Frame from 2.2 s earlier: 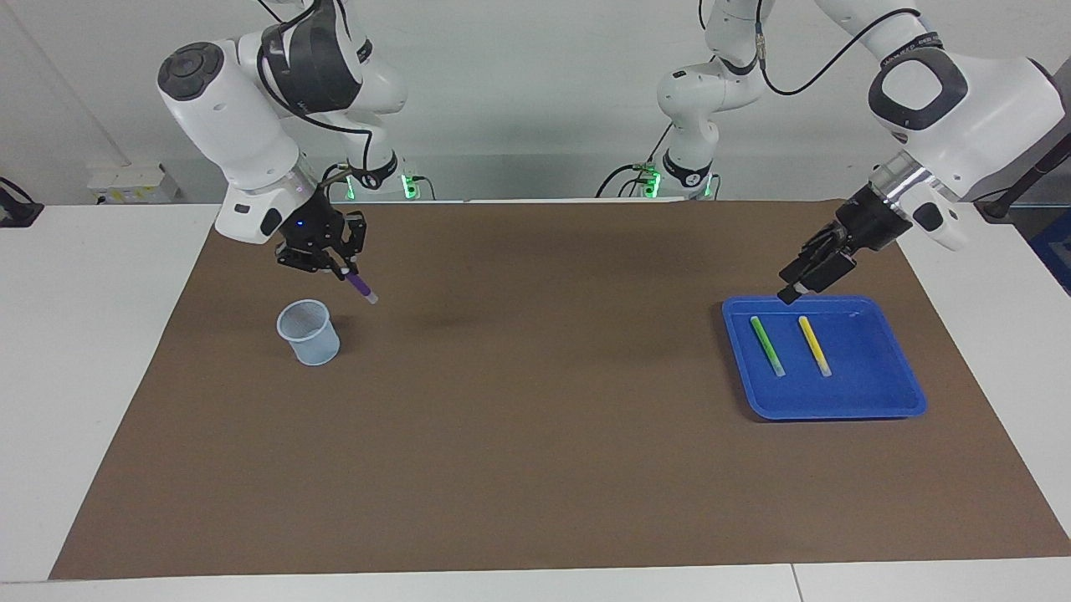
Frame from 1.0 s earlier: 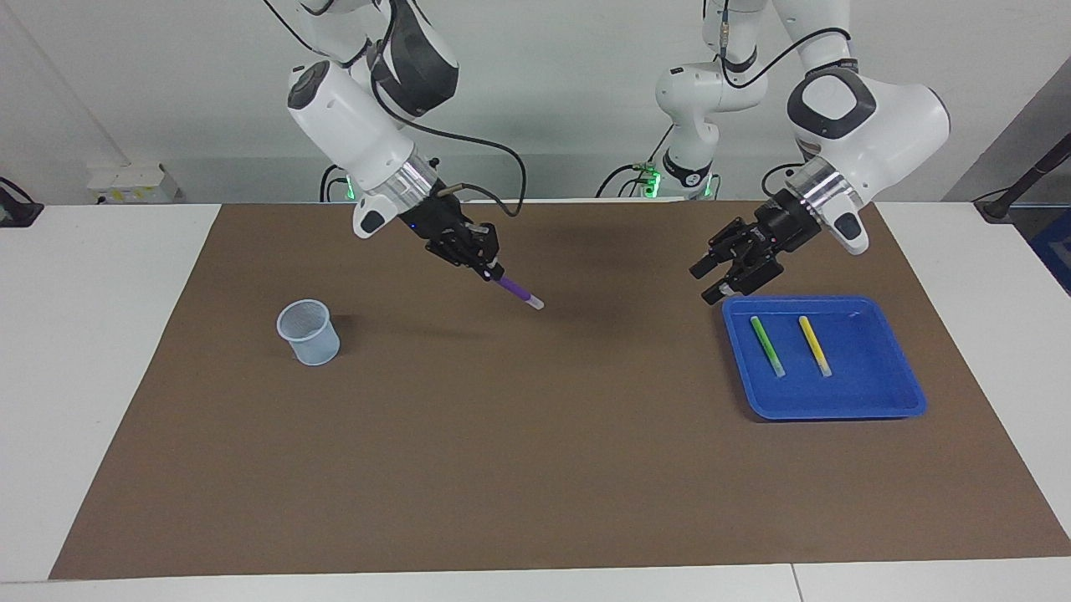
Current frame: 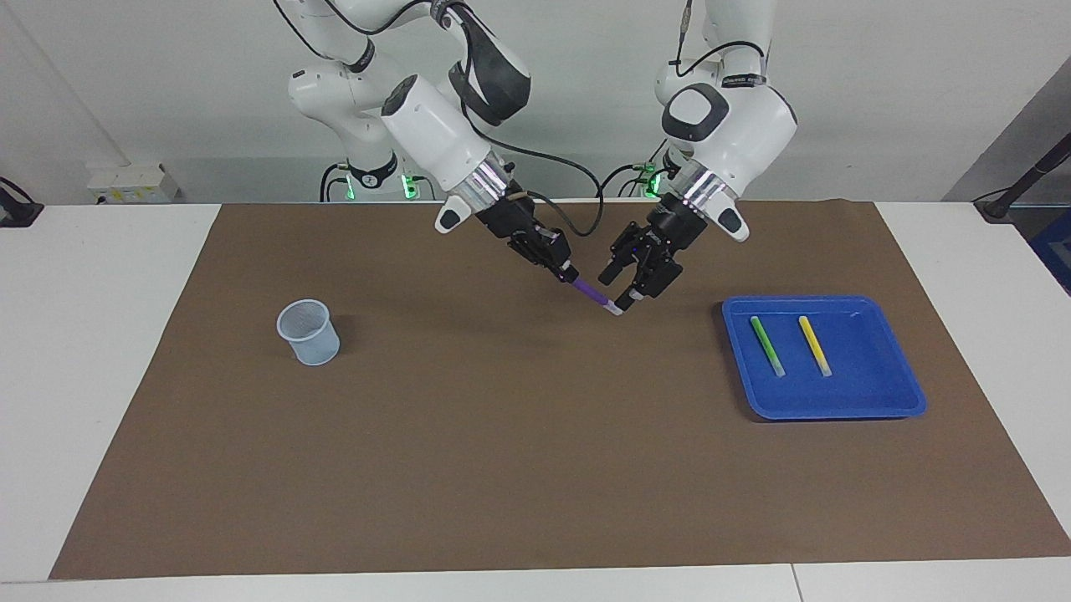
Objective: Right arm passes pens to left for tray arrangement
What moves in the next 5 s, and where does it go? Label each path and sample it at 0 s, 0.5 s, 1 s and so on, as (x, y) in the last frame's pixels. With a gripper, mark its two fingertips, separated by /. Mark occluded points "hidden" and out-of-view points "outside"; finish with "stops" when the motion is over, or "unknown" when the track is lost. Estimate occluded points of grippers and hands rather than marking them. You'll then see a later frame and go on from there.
purple pen: (591, 293) (596, 291) (596, 292) (596, 293) (595, 291) (594, 291) (597, 292) (615, 292) (671, 286) (744, 276) (789, 277)
robot's left gripper: (620, 308)/(603, 285) (602, 303)/(585, 281) (602, 303)/(588, 286) (595, 301)/(586, 290) (592, 298)/(587, 293) (592, 298)/(587, 293) (593, 299)/(589, 294) (609, 300)/(606, 295) (664, 291)/(664, 287) (743, 279)/(746, 276) (793, 269)/(798, 268)
robot's right gripper: (568, 278)/(574, 279) (572, 276)/(578, 277) (571, 277)/(578, 278) (571, 277)/(577, 278) (570, 279)/(576, 279) (570, 279)/(576, 279) (554, 273)/(580, 276) (494, 266)/(534, 267) (430, 259)/(478, 255) (383, 258)/(436, 252) (343, 277)/(397, 268)

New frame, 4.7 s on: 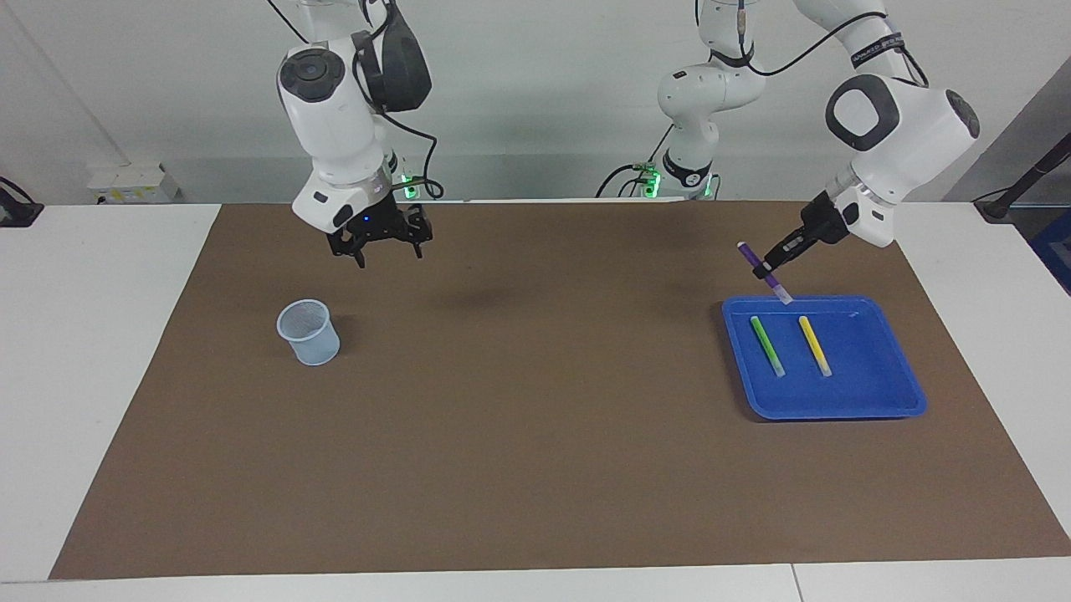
purple pen: (765, 273) (801, 279) (835, 285) (845, 305) (852, 324) (853, 339) (851, 348) stops
robot's left gripper: (758, 276)/(762, 273) (805, 269)/(811, 268) (828, 286)/(835, 284) (837, 305)/(844, 304) (847, 327)/(854, 326) (845, 345)/(852, 344) (844, 349)/(858, 347) (838, 348)/(876, 343) (855, 347)/(895, 343) (874, 338)/(918, 335) (880, 315)/(927, 311)
robot's right gripper: (365, 264)/(418, 255) (334, 285)/(389, 276) (334, 283)/(389, 271) (319, 286)/(375, 275) (312, 288)/(368, 277) (305, 289)/(361, 279) (305, 288)/(362, 278) (305, 275)/(363, 265) (296, 268)/(354, 259) (295, 266)/(352, 257) (286, 263)/(344, 257)

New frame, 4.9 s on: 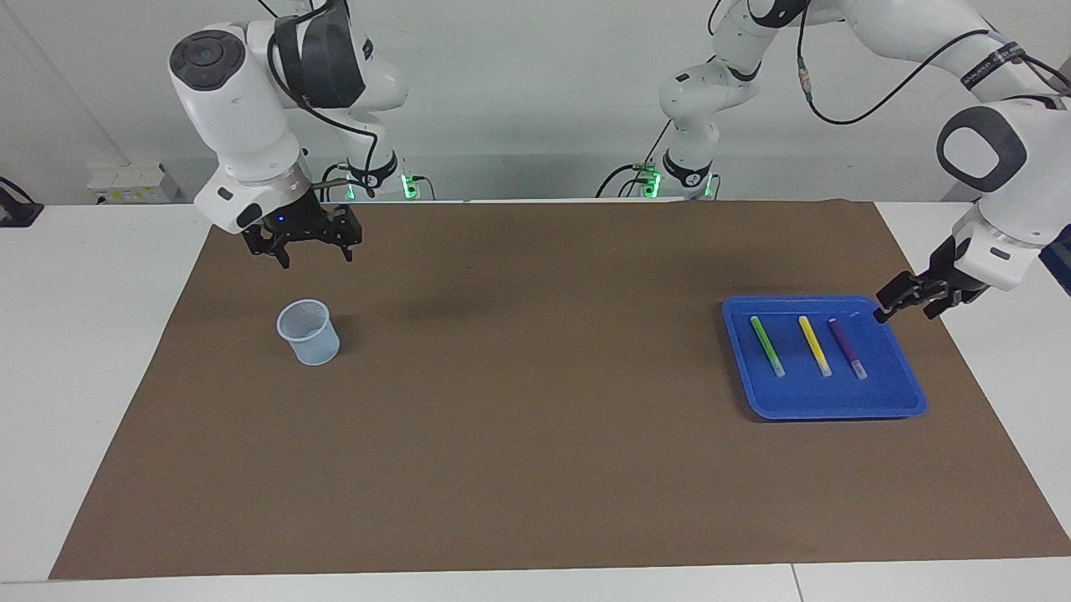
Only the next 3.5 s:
robot's left gripper: (881, 318)/(928, 314) (872, 300)/(925, 295) (846, 260)/(905, 257) (819, 255)/(880, 253) (798, 252)/(856, 250) (801, 246)/(857, 243) (812, 247)/(867, 242) (816, 246)/(872, 241)
robot's right gripper: (289, 264)/(347, 257) (263, 235)/(325, 230) (251, 240)/(312, 236) (249, 230)/(311, 226) stops

